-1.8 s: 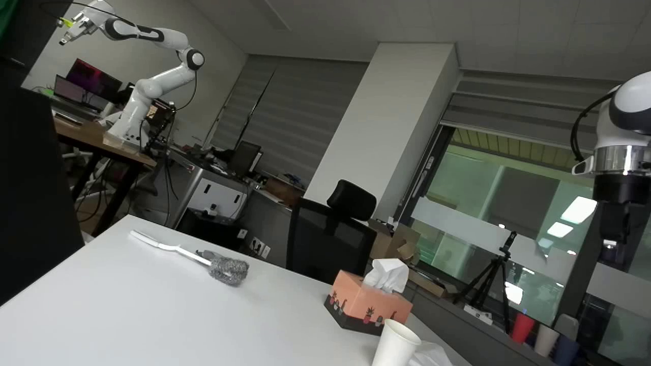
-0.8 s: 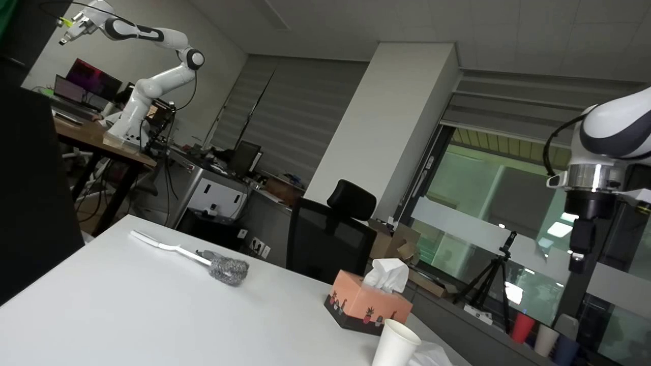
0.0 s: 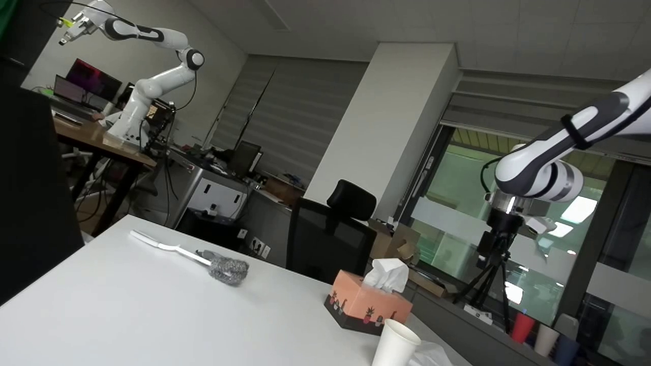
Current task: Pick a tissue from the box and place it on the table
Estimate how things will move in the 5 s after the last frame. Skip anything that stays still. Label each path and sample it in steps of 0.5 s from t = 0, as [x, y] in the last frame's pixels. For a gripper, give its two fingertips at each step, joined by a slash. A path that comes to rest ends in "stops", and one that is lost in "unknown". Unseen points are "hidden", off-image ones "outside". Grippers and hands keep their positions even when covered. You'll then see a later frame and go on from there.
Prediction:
gripper: [493, 263]/[481, 268] [452, 249]/[442, 251] [433, 238]/[431, 245] [432, 238]/[431, 245] [424, 238]/[425, 247] [399, 243]/[407, 255] [403, 248]/[415, 261] [401, 258]/[415, 272] [396, 257]/[405, 273] [390, 257]/[397, 274] [390, 243]/[392, 261]

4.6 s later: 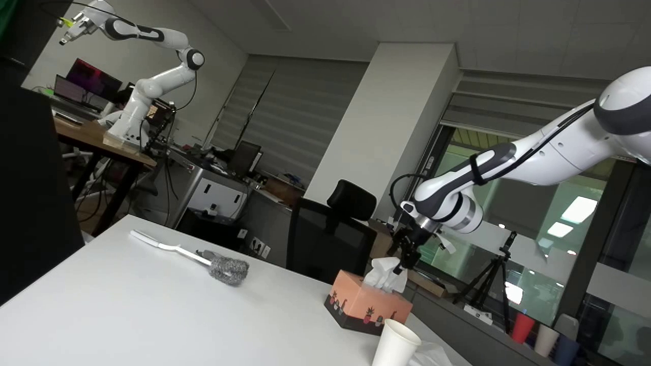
white tissue: [387, 274] [386, 273] [386, 272] [393, 266] [401, 260] [448, 270] [457, 311] [454, 324] [450, 337] [447, 350] [438, 356]
gripper: [390, 255]/[396, 273] [390, 243]/[392, 259] [391, 256]/[392, 262] [402, 256]/[402, 256] [421, 237]/[421, 237] [460, 250]/[460, 250] [473, 291]/[473, 291] [495, 316]/[495, 316] [489, 331]/[490, 330] [461, 343]/[461, 343] [448, 328]/[452, 332]

